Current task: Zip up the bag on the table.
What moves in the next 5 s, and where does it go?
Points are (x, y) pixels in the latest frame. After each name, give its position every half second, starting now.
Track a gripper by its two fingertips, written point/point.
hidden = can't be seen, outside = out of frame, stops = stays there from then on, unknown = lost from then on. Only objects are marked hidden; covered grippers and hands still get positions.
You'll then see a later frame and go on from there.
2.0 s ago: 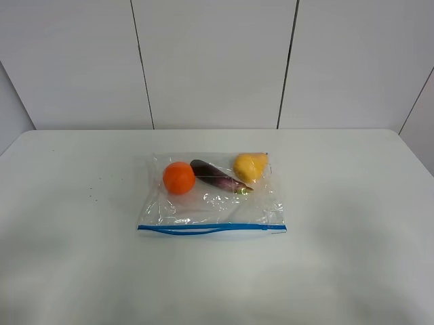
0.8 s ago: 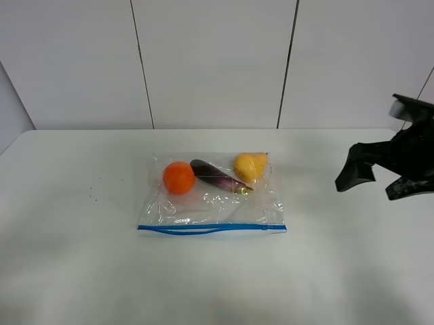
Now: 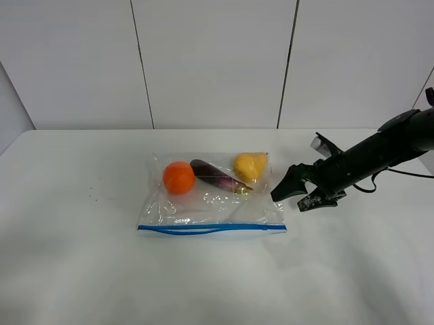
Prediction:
clear zip bag of produce with blue zipper: (212, 193) (212, 193) (211, 192) (211, 192) (211, 192) (210, 191) (209, 189) (209, 188) (208, 185) (208, 180) (208, 174)
right gripper: (273, 199)/(300, 209) (266, 207)/(289, 217) (265, 210)/(285, 220) (264, 209)/(281, 218) (259, 206)/(276, 215) (256, 212)/(273, 221) (259, 218)/(268, 223) (264, 215)/(266, 219) (261, 208)/(264, 212) (261, 197)/(263, 201) (262, 187)/(263, 192)

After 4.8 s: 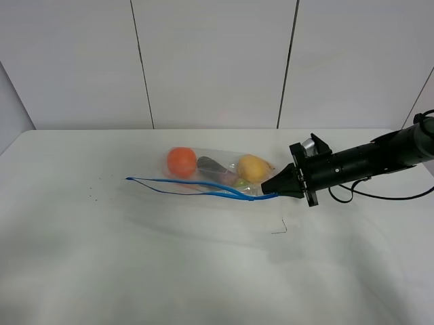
clear zip bag of produce with blue zipper: (208, 174) (208, 173) (204, 172) (197, 171) (197, 171) (197, 171) (197, 171) (197, 170) stops
left gripper: outside outside outside outside outside (43, 93)/(41, 106) (106, 109)/(101, 121) (161, 133)/(166, 155) (206, 155)/(215, 183) (224, 167)/(231, 193) (230, 169)/(238, 193)
right gripper: (262, 188)/(264, 193) (261, 186)/(263, 190) (255, 183)/(257, 188) (246, 182)/(248, 187) (246, 182)/(248, 187) (246, 182)/(248, 187) (246, 182)/(247, 187) (246, 180)/(247, 185) (245, 178)/(246, 183) (245, 173)/(246, 178) (244, 169)/(246, 174)

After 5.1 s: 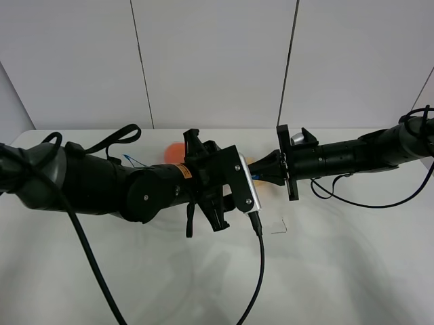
left gripper: (231, 169)/(239, 193) (232, 170)/(238, 190) (233, 171)/(237, 185) (235, 175)/(236, 179) (236, 174)/(237, 177) (233, 171)/(234, 174) (223, 168)/(223, 171) (202, 168)/(202, 171) (176, 165)/(176, 167) (150, 157)/(151, 159) (131, 153)/(132, 155)

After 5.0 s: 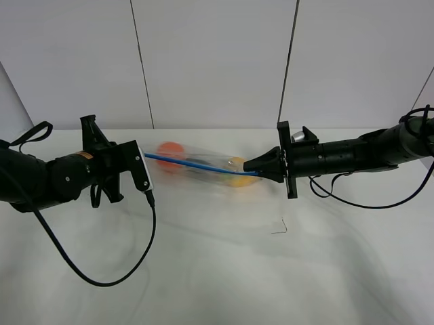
left gripper: (130, 152)/(130, 155) (124, 152)/(125, 155) (119, 151)/(120, 155) (113, 152)/(116, 160) (92, 161)/(98, 176) (79, 158)/(85, 175) (72, 183)/(48, 191) (67, 202)/(27, 206) outside outside outside

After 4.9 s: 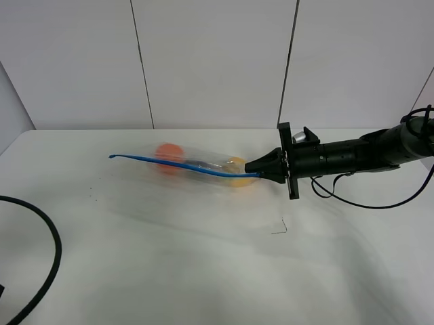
clear zip bag of produce with blue zipper: (191, 167) (191, 168) (191, 168) (191, 168) (191, 168) (191, 169) (191, 169) (191, 190) (190, 199) stops
right gripper: (245, 166)/(246, 171) (245, 166)/(246, 171) (245, 166)/(246, 171) (245, 167)/(246, 171) (245, 167)/(246, 172) (245, 169)/(247, 173) (245, 169)/(247, 174) (247, 161)/(265, 185) (287, 147)/(322, 162) (333, 144)/(381, 144) (369, 204)/(397, 211)

